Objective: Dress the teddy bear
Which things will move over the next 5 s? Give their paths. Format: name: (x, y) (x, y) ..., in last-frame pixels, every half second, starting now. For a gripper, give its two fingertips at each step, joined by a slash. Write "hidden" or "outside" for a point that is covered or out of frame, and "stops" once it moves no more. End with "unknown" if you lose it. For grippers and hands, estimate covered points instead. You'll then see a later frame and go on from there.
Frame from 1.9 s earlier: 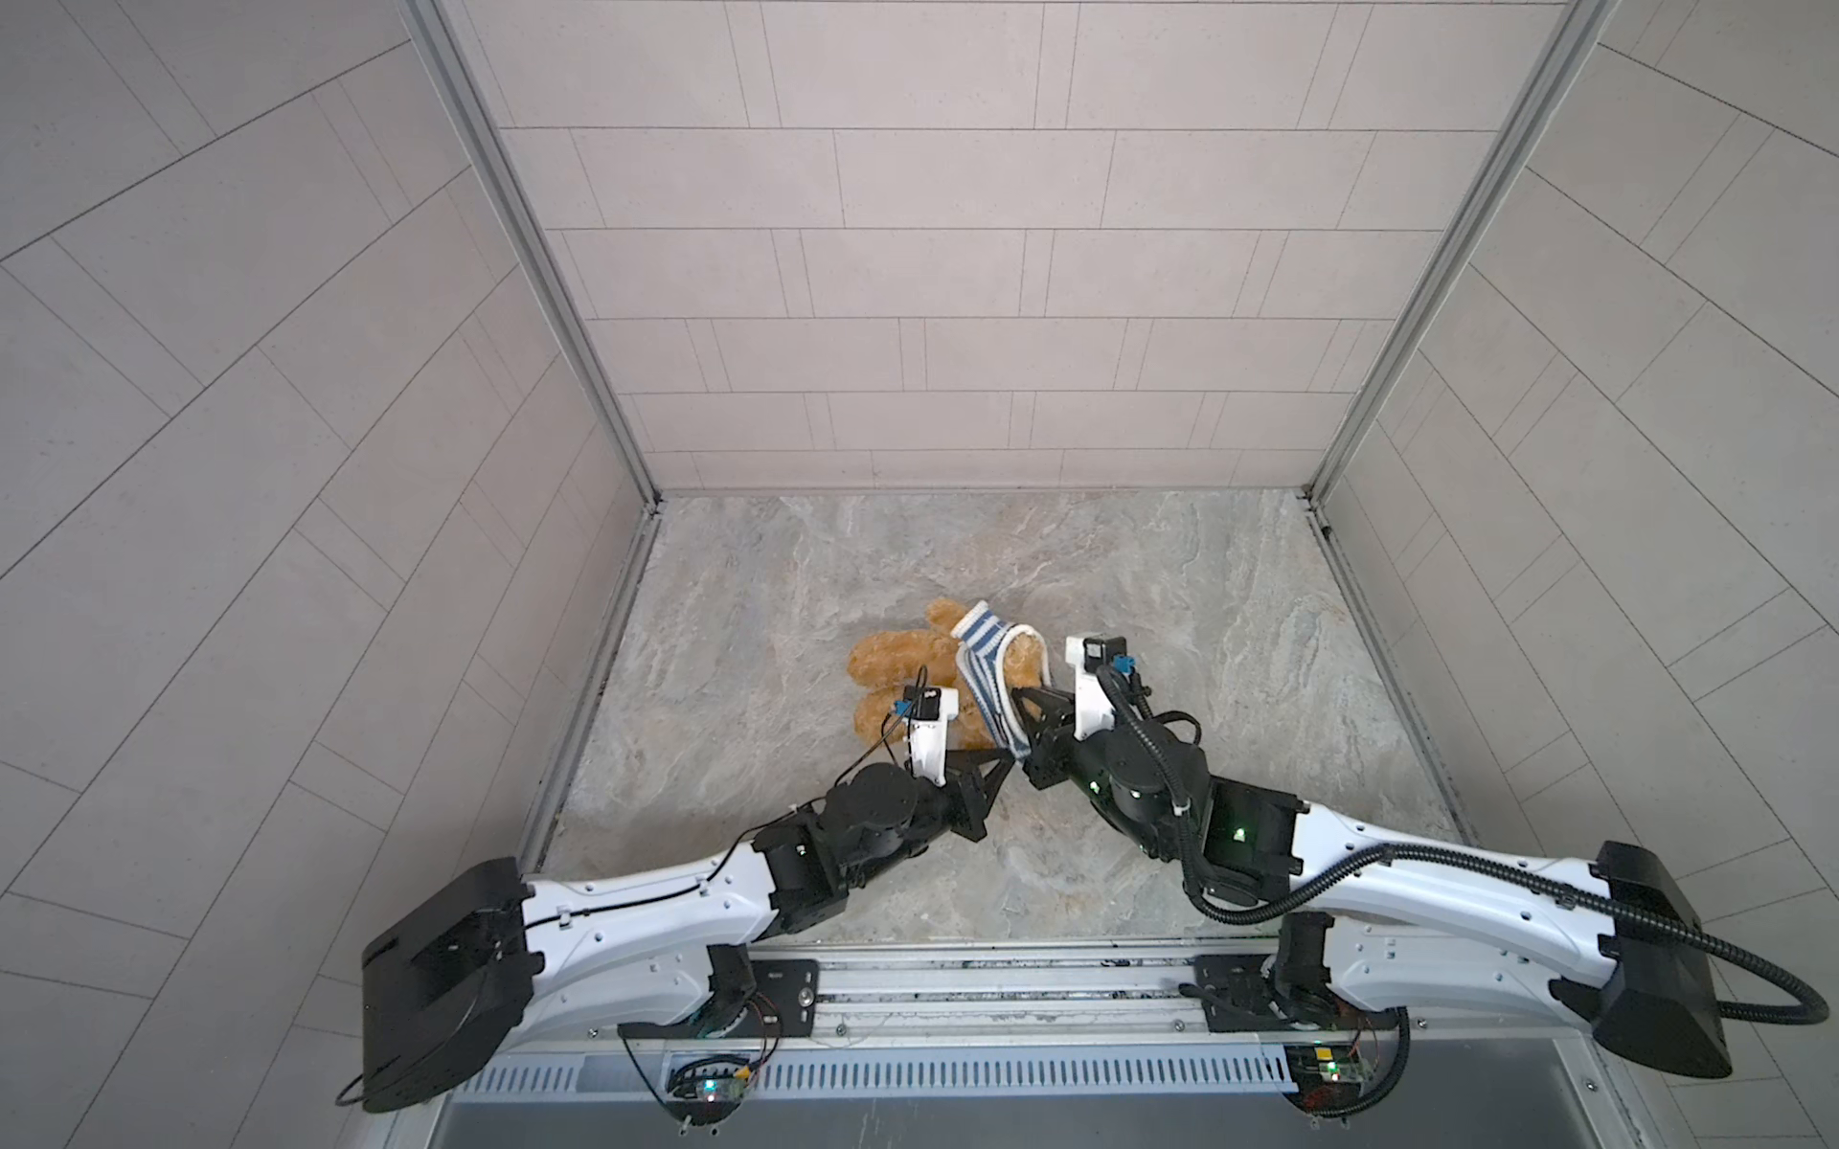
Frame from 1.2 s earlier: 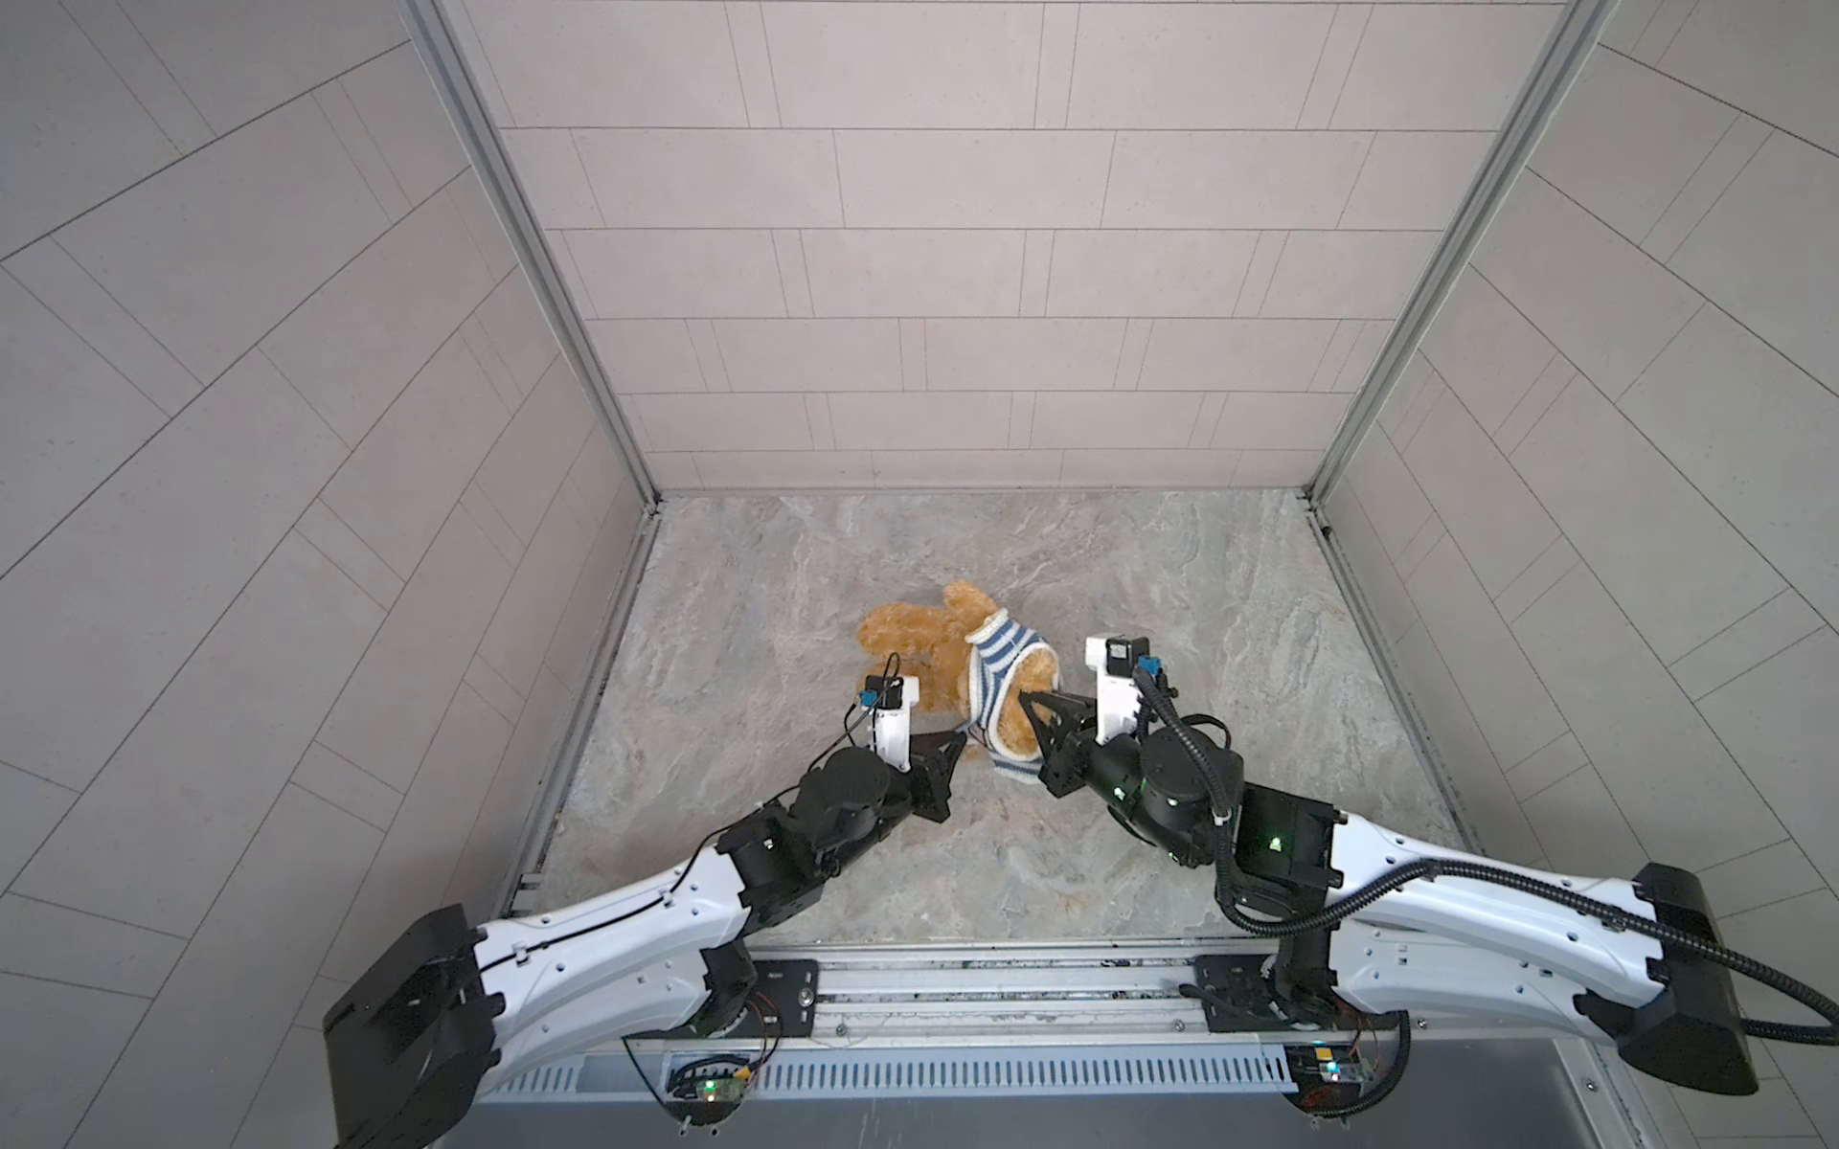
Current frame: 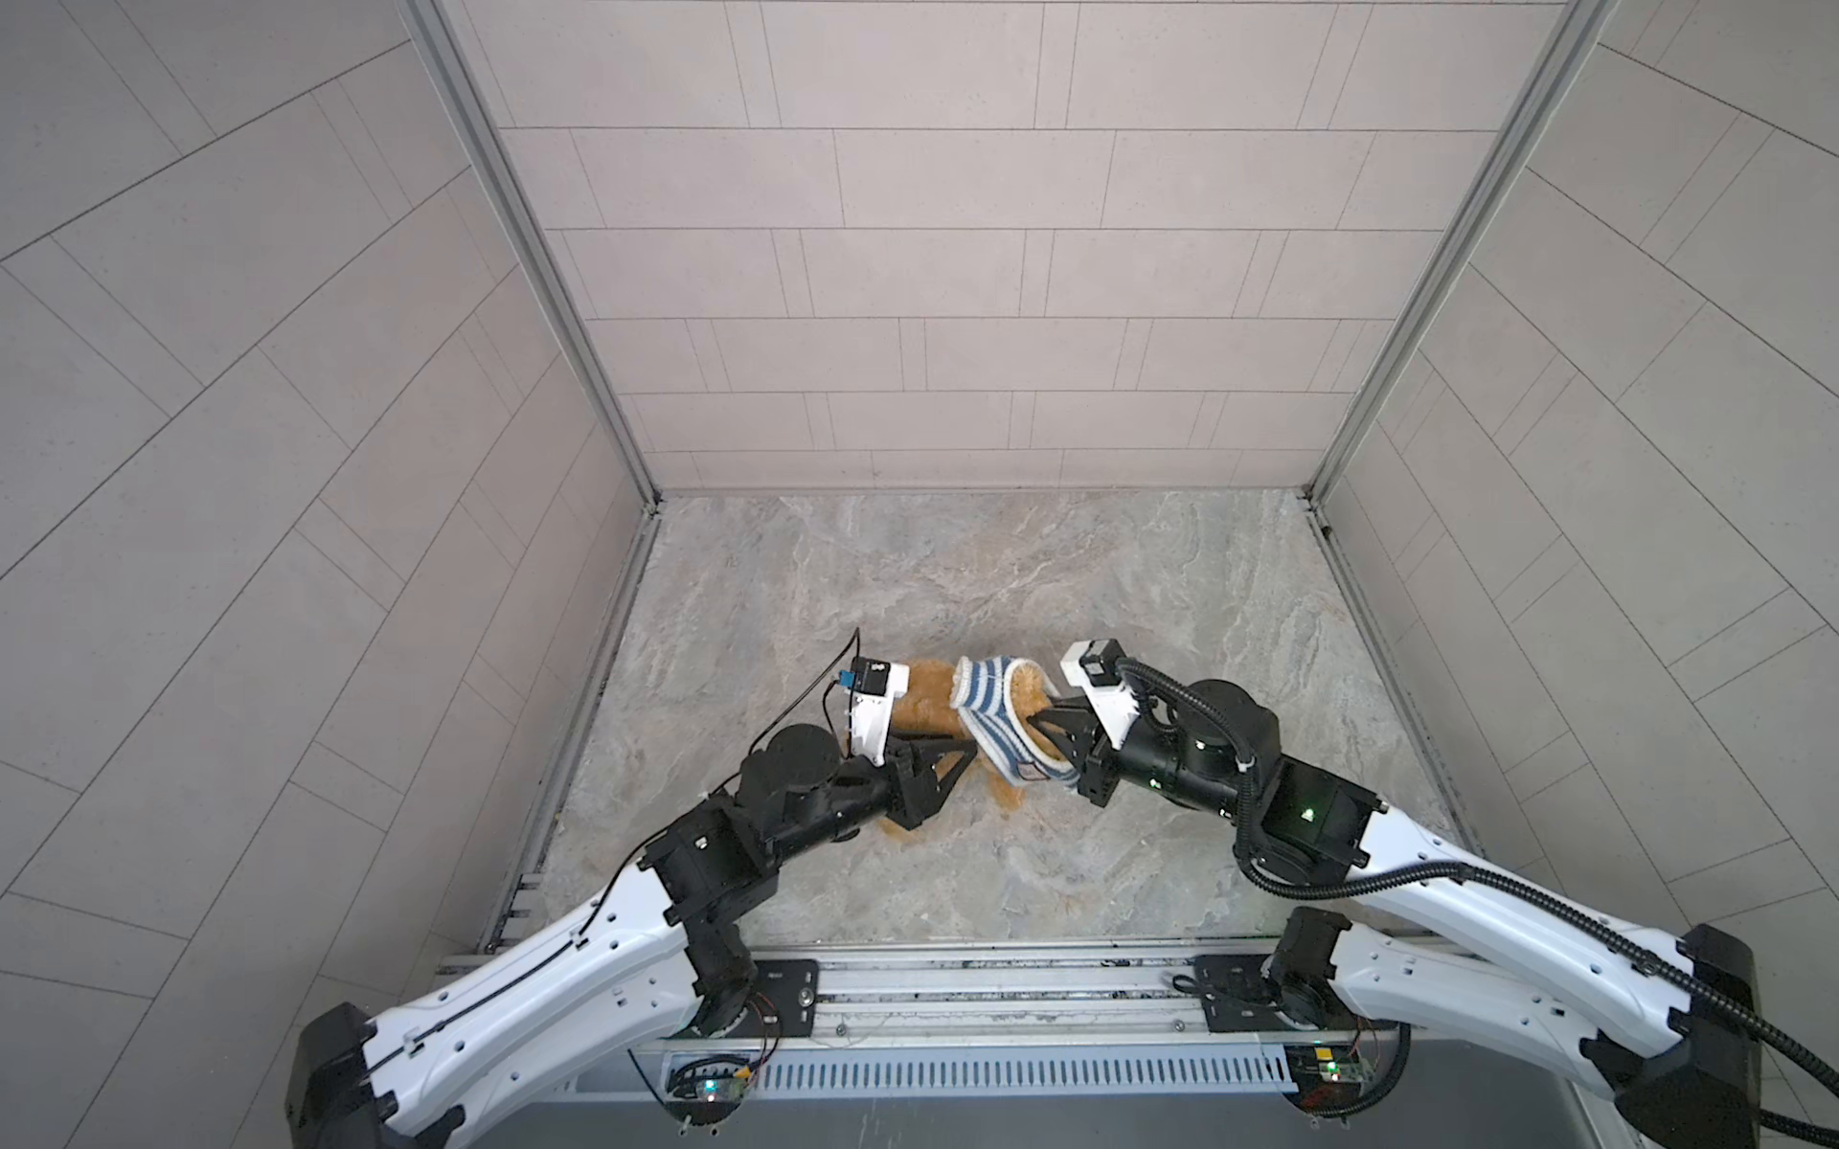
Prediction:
brown teddy bear: (957, 727) (963, 738) (964, 747) (965, 753) (974, 753) (971, 764) (963, 781) (963, 784) (963, 784) (956, 788) (949, 792)
blue and white striped sweater: (1003, 718) (1003, 727) (1003, 735) (1000, 741) (991, 738) (994, 753) (994, 755) (994, 764) (994, 770) (985, 771) (976, 772)
left gripper: (971, 741)/(977, 750) (980, 741)/(986, 750) (975, 743)/(980, 751) (971, 744)/(977, 753) (942, 744)/(942, 753) (937, 744)/(937, 753) (908, 747)/(914, 758) (931, 755)/(937, 776) (937, 758)/(942, 776) (928, 753)/(931, 766) (918, 748)/(919, 757)
right gripper: (1031, 712)/(1029, 721) (1029, 727)/(1026, 735) (1029, 735)/(1026, 744) (1029, 738)/(1026, 747) (1037, 735)/(1031, 744) (1023, 753)/(1020, 761) (1034, 755)/(1031, 764) (1026, 770)/(1023, 778) (1020, 778)/(1017, 787) (1011, 778)/(1008, 787) (1002, 778)/(999, 787)

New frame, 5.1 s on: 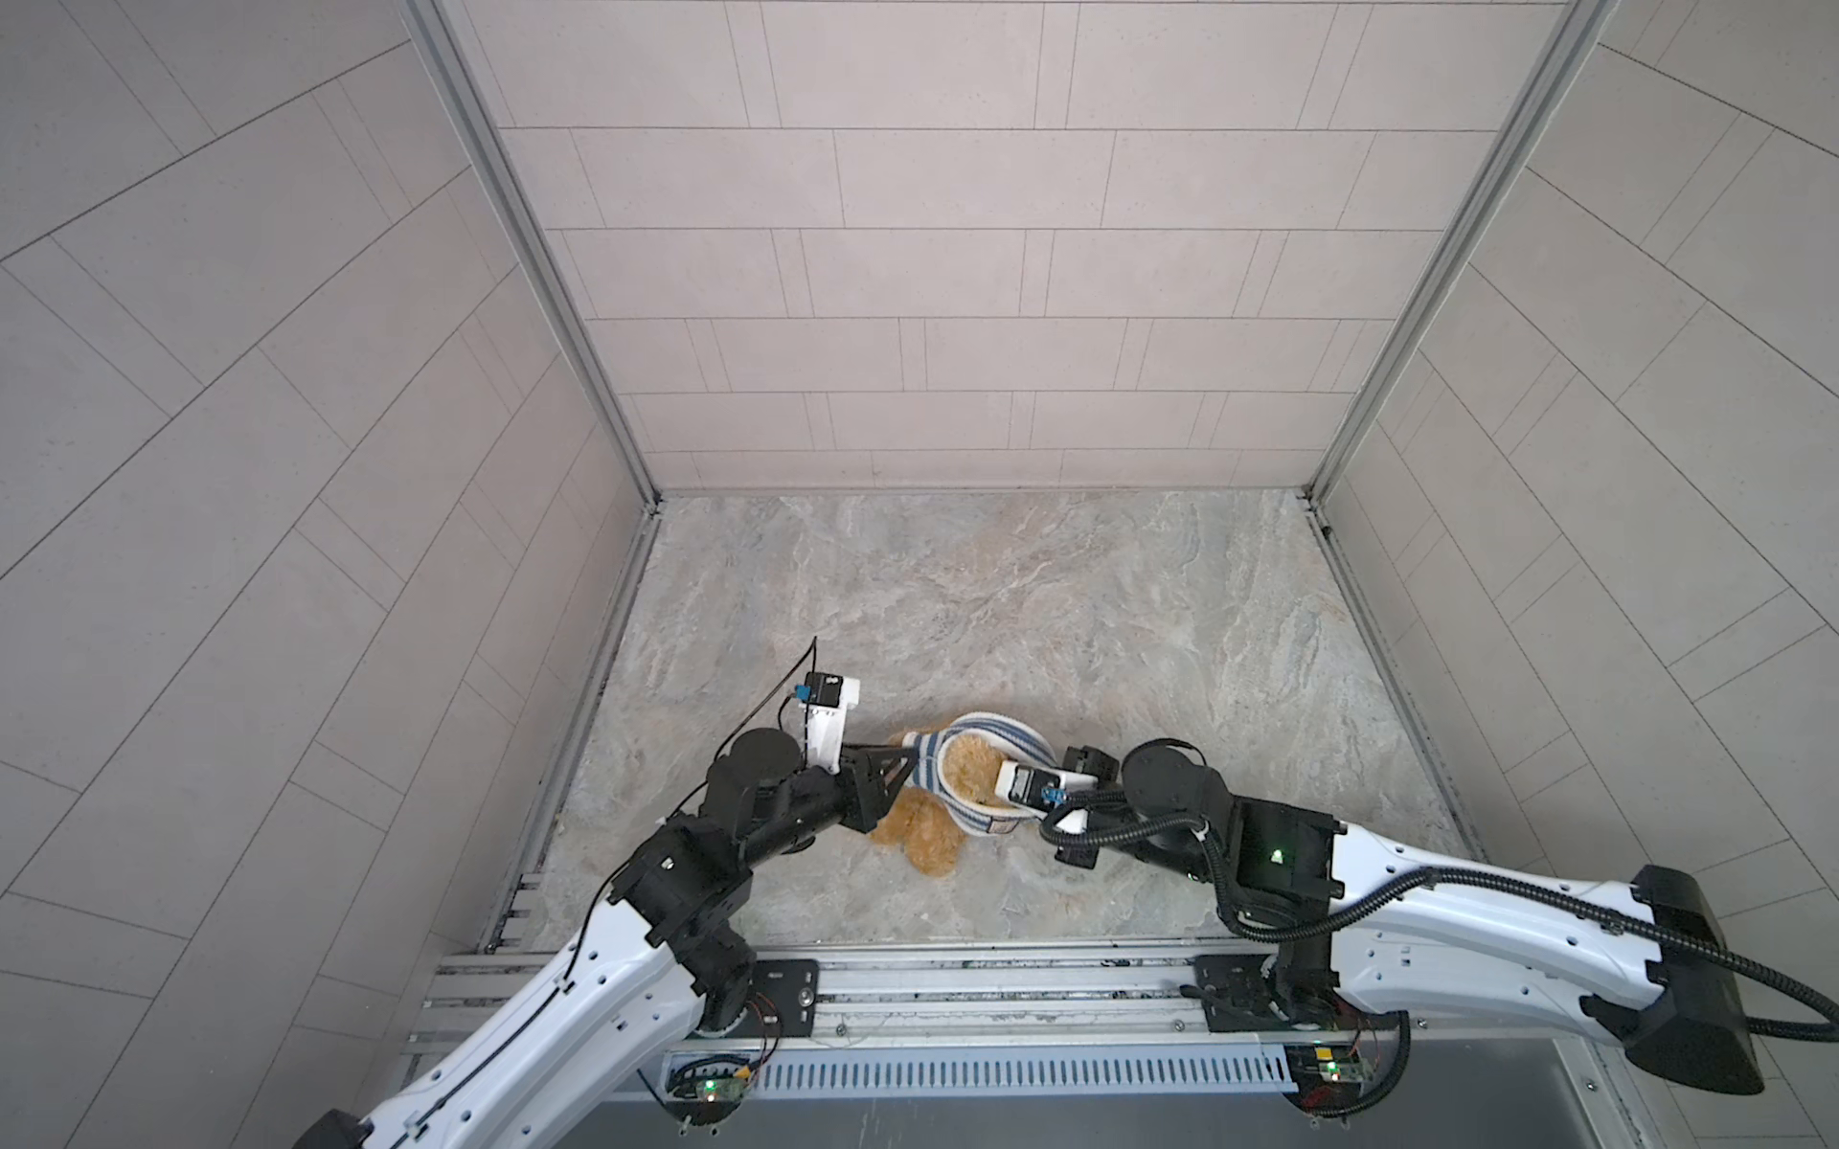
brown teddy bear: (948, 793) (954, 745) (961, 696) (967, 658) (977, 661) (988, 666) (994, 664) (989, 683) (972, 698) (951, 712) (954, 712)
blue and white striped sweater: (974, 773) (981, 735) (988, 697) (996, 667) (1003, 672) (1014, 684) (1017, 684) (1012, 691) (996, 706) (977, 724) (982, 721)
left gripper: (917, 747)/(917, 755) (956, 745)/(958, 756) (995, 743)/(999, 758) (1025, 743)/(1031, 759) (1023, 755)/(1026, 764) (1011, 767)/(1014, 776) (1006, 750)/(1006, 758) (1013, 759)/(1015, 768) (982, 752)/(986, 762) (942, 741)/(948, 753) (937, 741)/(943, 750)
right gripper: (1000, 778)/(997, 787) (1009, 743)/(1006, 751) (1018, 707)/(1016, 715) (1027, 679)/(1024, 687) (1034, 684)/(1031, 692) (1040, 695)/(1037, 704) (1046, 704)/(1043, 712) (1039, 694)/(1036, 703) (1023, 697)/(1020, 706) stops

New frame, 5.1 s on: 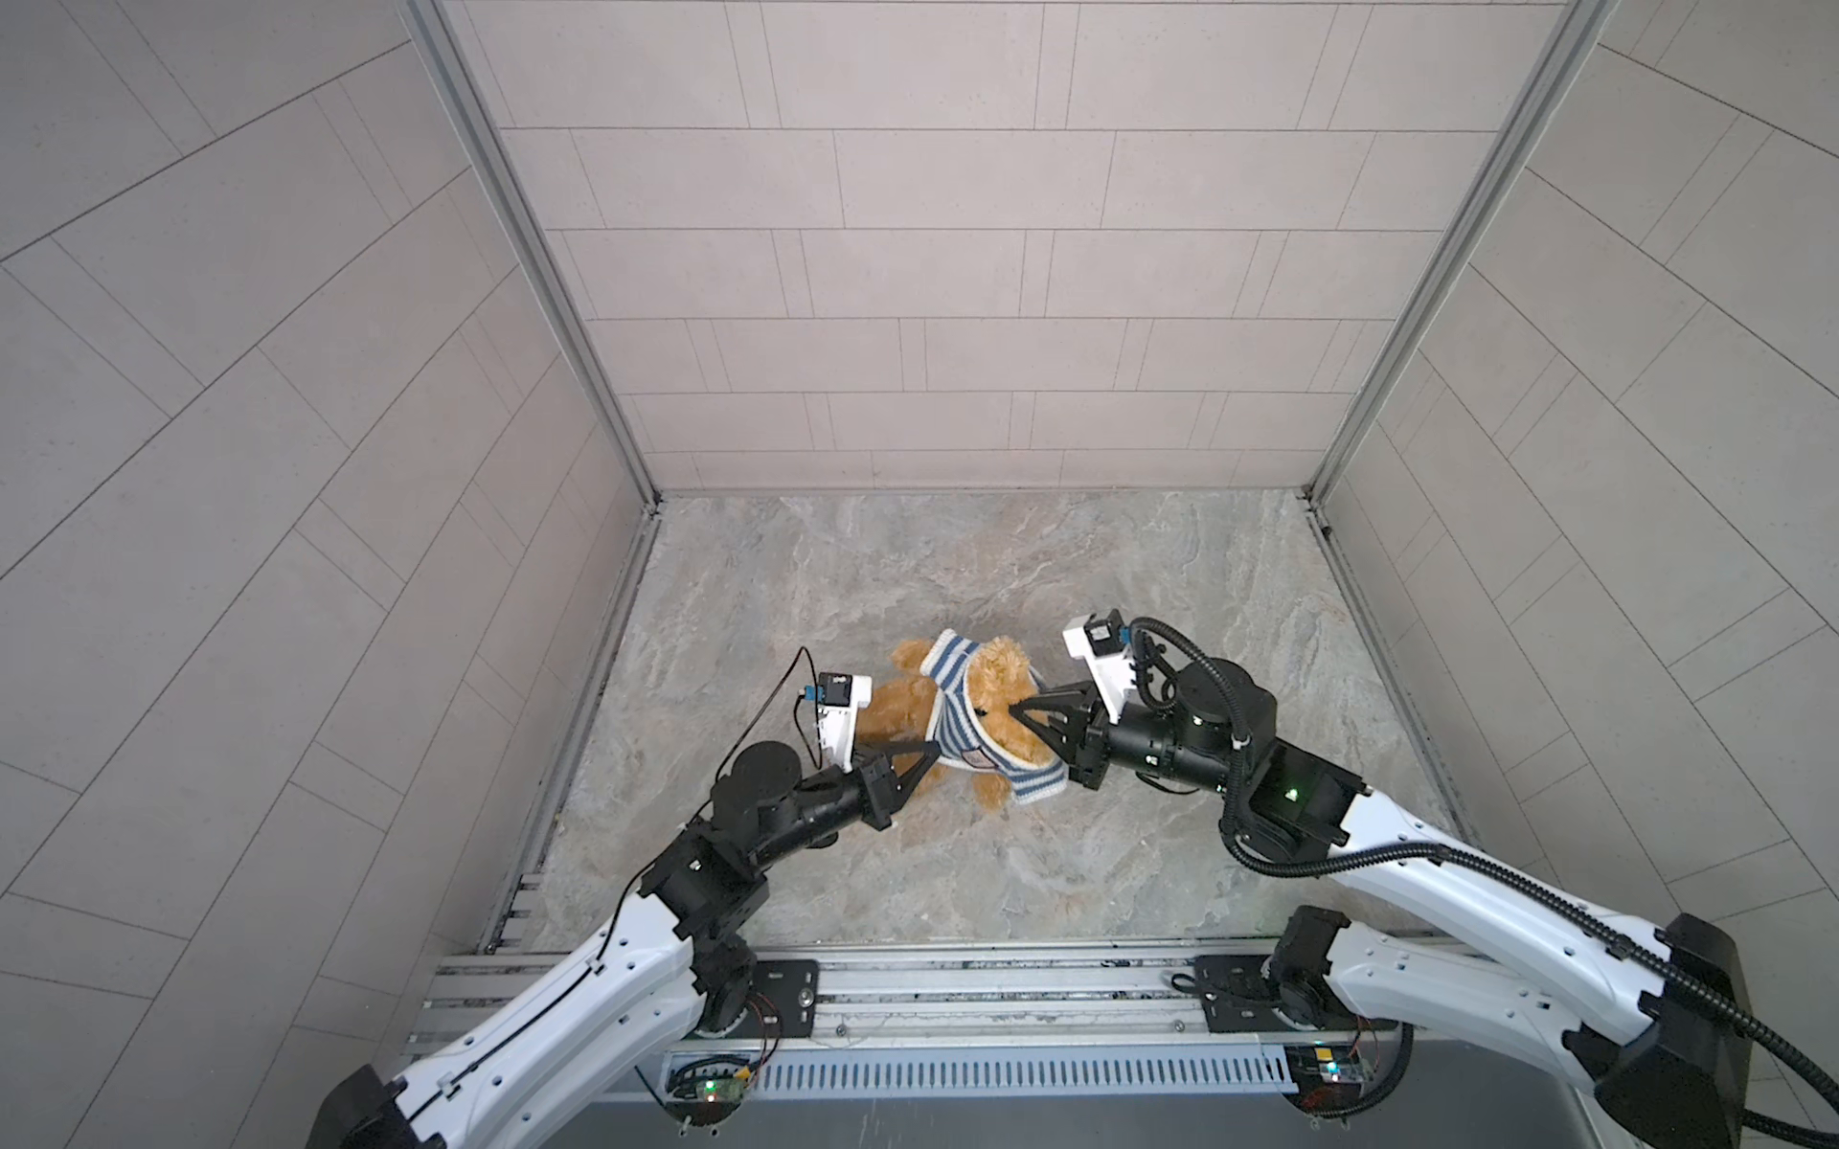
brown teddy bear: (954, 712) (957, 718) (958, 718) (959, 727) (959, 747) (972, 787) stops
blue and white striped sweater: (983, 721) (977, 724) (976, 724) (975, 727) (973, 745) (987, 823) (1000, 814) (997, 803) (995, 792) (987, 778) (976, 770)
left gripper: (937, 741)/(942, 750) (922, 738)/(925, 747) (920, 741)/(924, 749) (911, 732)/(916, 741) (899, 714)/(903, 725) (945, 760)/(953, 771) (996, 768)/(1001, 779) (987, 751)/(989, 763) (978, 734)/(977, 746) (960, 718)/(957, 728) (943, 711)/(940, 719)
right gripper: (1011, 704)/(1009, 712) (1017, 715)/(1014, 724) (1019, 712)/(1016, 721) (1007, 733)/(1004, 741) (989, 781)/(986, 789) (1010, 849)/(1008, 858) (1023, 844)/(1020, 853) stops

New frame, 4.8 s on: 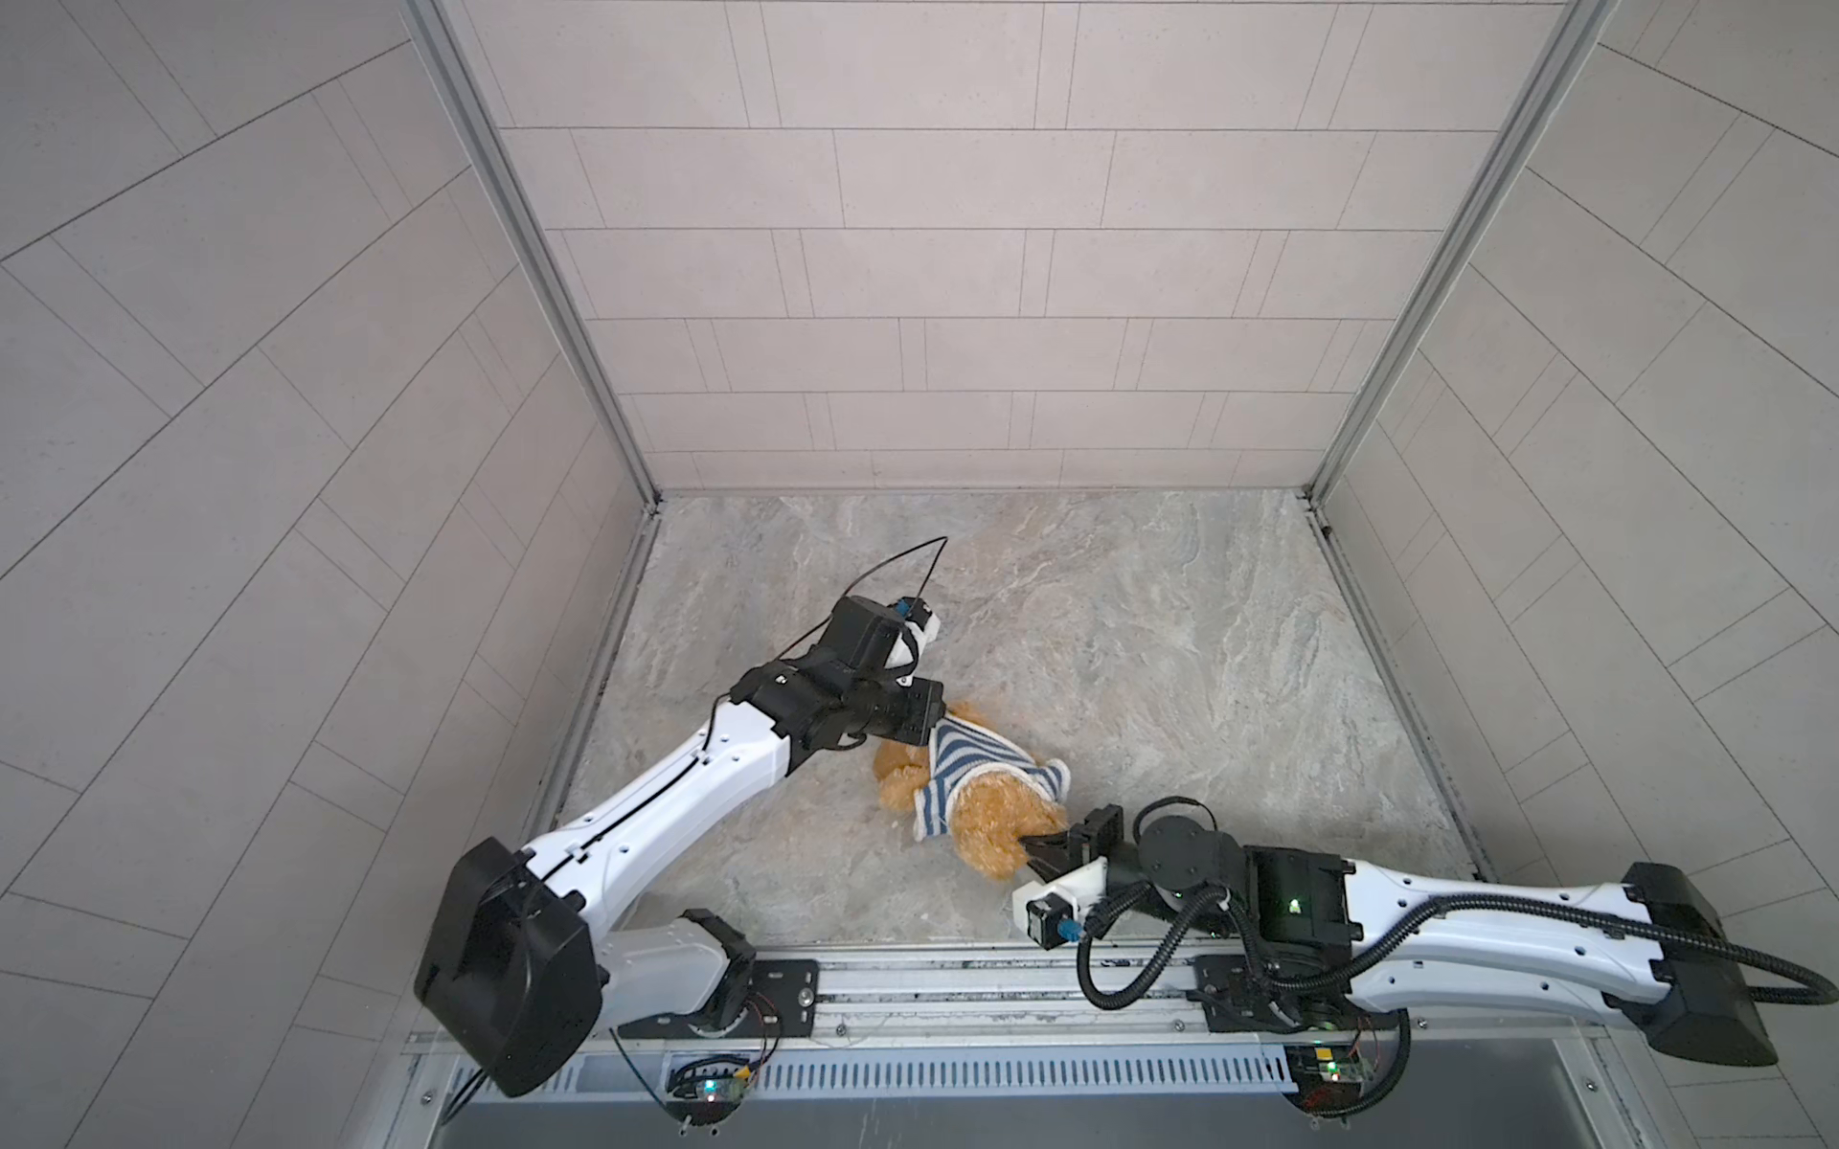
brown teddy bear: (968, 790) (963, 787) (928, 807) (928, 784) (928, 731) (908, 701) (900, 693) (899, 698) (895, 694) (910, 717) (926, 739)
blue and white striped sweater: (980, 770) (971, 770) (922, 784) (942, 770) (940, 734) (920, 710) (914, 702) (908, 700) (903, 691) (918, 714) (932, 736)
left gripper: (945, 710)/(942, 718) (940, 712)/(937, 721) (928, 689)/(928, 704) (894, 727)/(897, 738) (932, 755)/(937, 766) (957, 761)/(962, 772) (965, 759)/(970, 770) (961, 755)/(966, 764) (933, 752)/(936, 761) (920, 740)/(925, 750) (907, 728)/(914, 739)
right gripper: (1023, 836)/(1020, 845) (1017, 830)/(1014, 839) (988, 796)/(986, 804) (991, 753)/(988, 761) (976, 715)/(973, 723) (957, 695)/(954, 703) (949, 687)/(946, 696) (952, 692)/(949, 701) (961, 696)/(958, 705) (974, 712)/(971, 720) (987, 727)/(984, 736)

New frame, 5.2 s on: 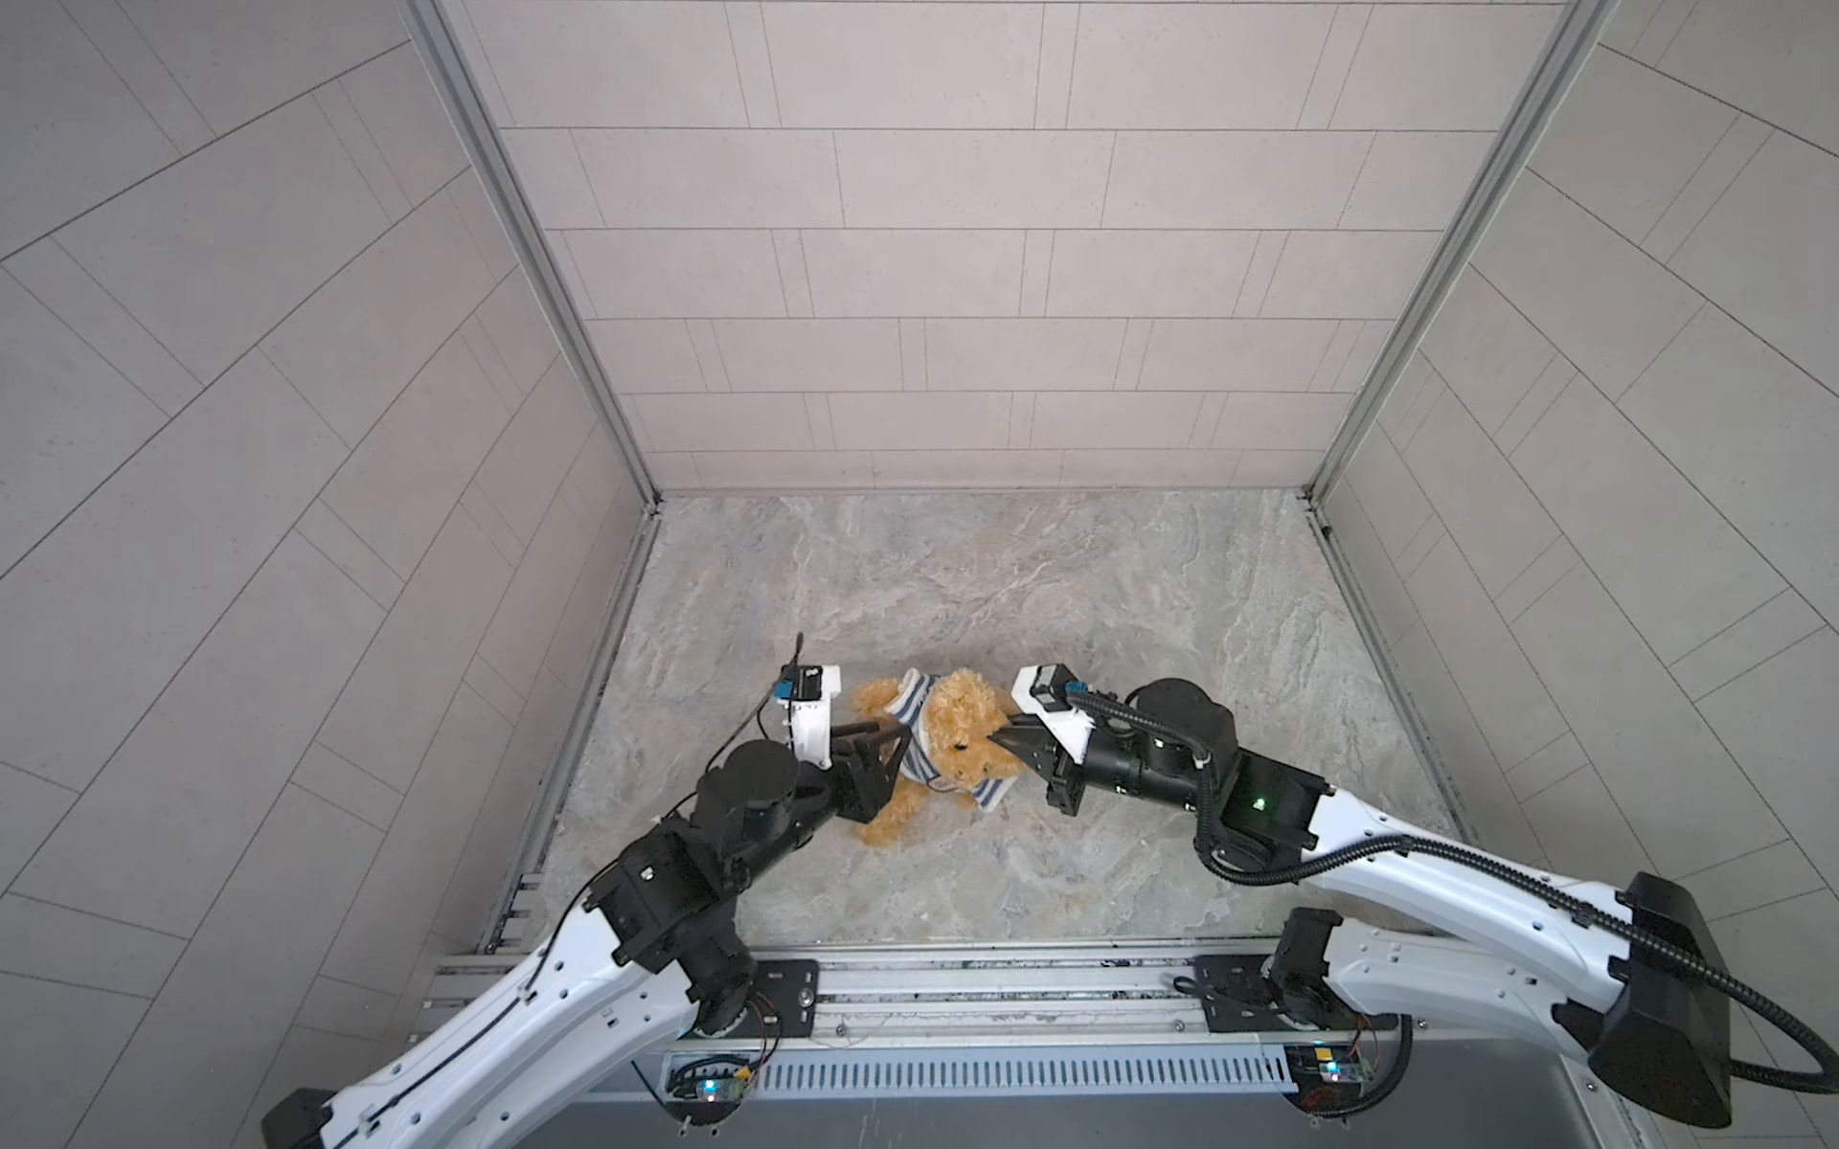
brown teddy bear: (931, 747) (934, 785) (940, 791) (945, 796) stops
blue and white striped sweater: (937, 744) (943, 769) (944, 773) stops
left gripper: (902, 724)/(911, 735) (891, 709)/(899, 719) (913, 728)/(920, 738) (932, 745)/(938, 754) (935, 751)/(941, 762) (908, 767)/(911, 776) (919, 765)/(921, 776) (929, 763)/(932, 776) (940, 761)/(942, 776) (941, 763)/(943, 777) (920, 754)/(923, 765)
right gripper: (991, 732)/(988, 741) (1010, 761)/(1008, 770) (1019, 772)/(1018, 781) (1026, 782)/(1026, 791) (1029, 787)/(1029, 796) (1040, 787)/(1037, 796) stops

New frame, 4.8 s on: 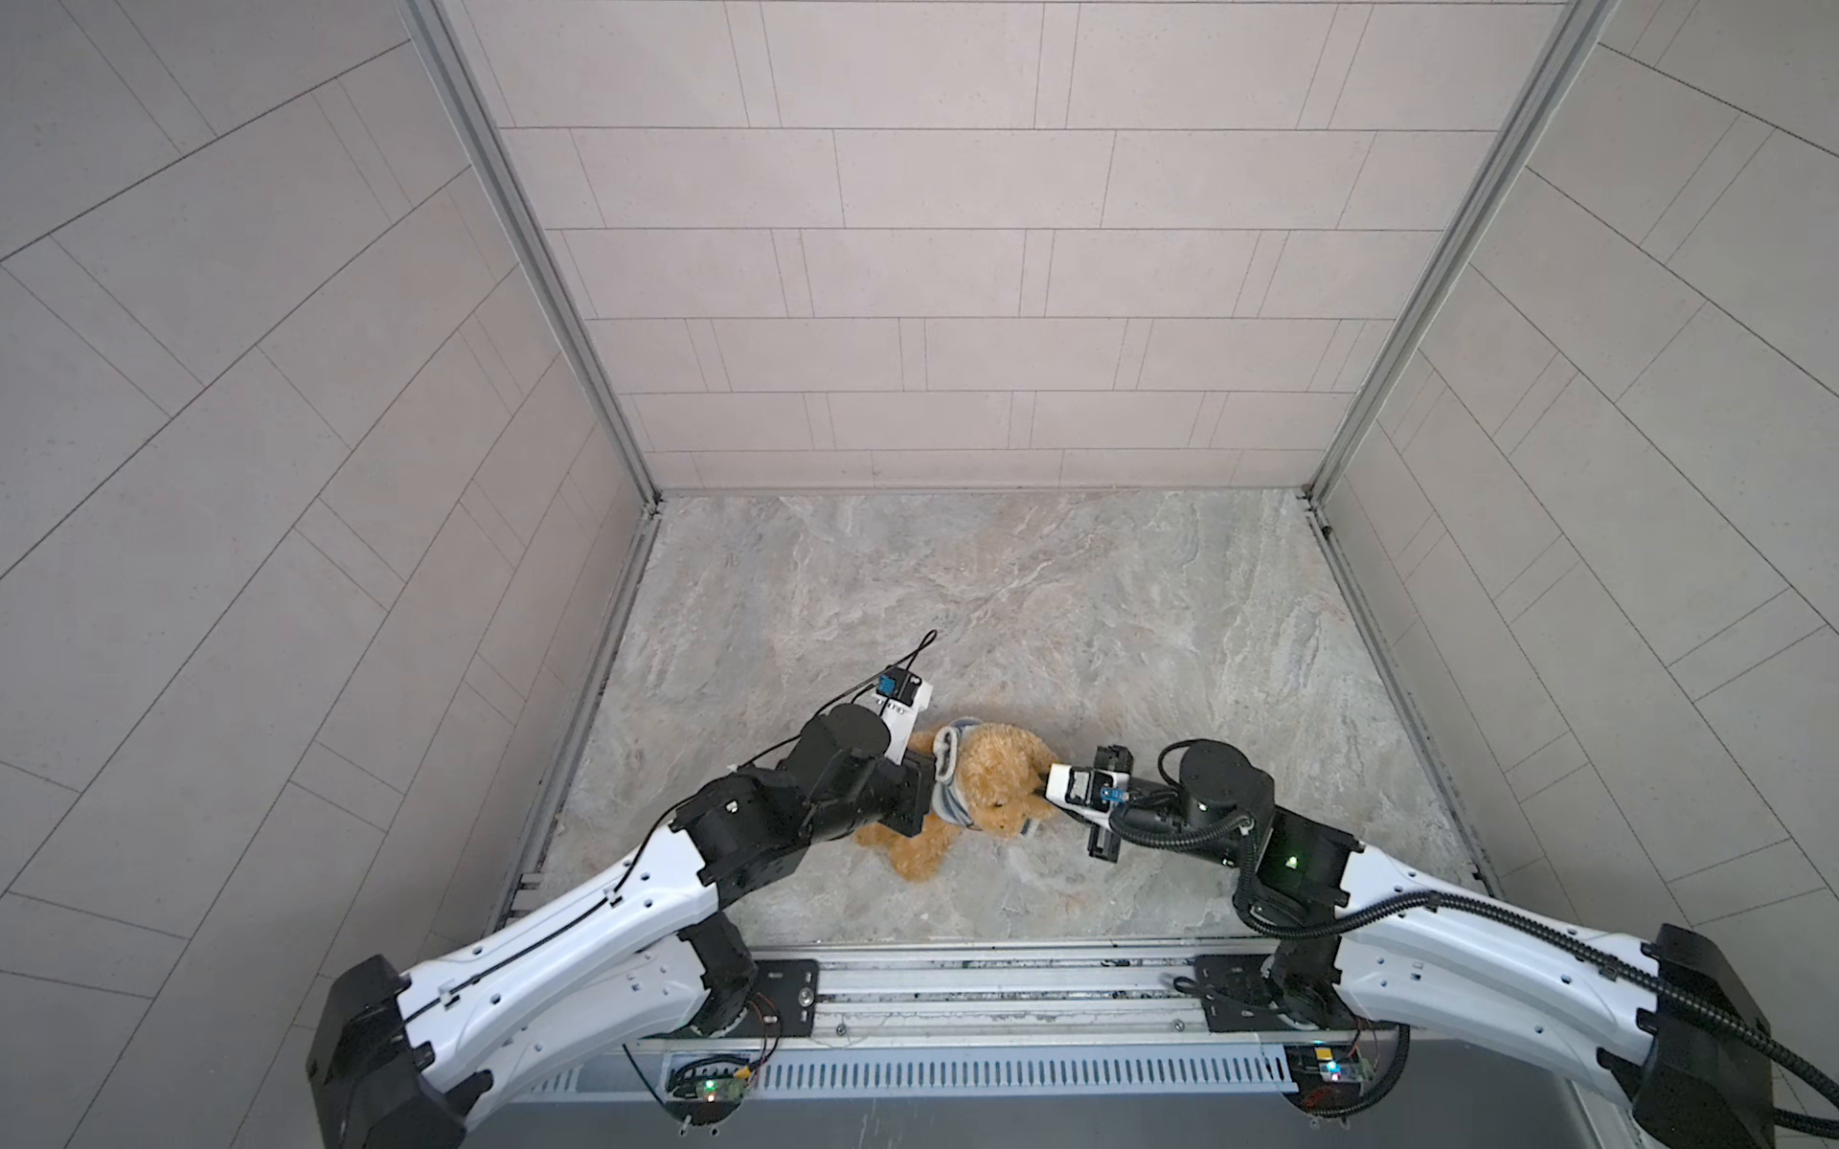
left gripper: (937, 761)/(940, 773) (888, 738)/(891, 750) (916, 746)/(919, 755) (935, 745)/(938, 755) (946, 744)/(947, 754) (937, 739)/(937, 747) (888, 735)/(888, 744) (874, 758)/(874, 767) stops
right gripper: (1040, 784)/(1037, 793) (1052, 784)/(1049, 793) (1052, 785)/(1049, 793) (1052, 786)/(1049, 795) (1052, 787)/(1049, 796) (1052, 786)/(1049, 794) (1060, 781)/(1057, 790) (1077, 781)/(1075, 790) (1086, 773)/(1083, 781) (1087, 767)/(1084, 775) (1060, 763)/(1057, 772)

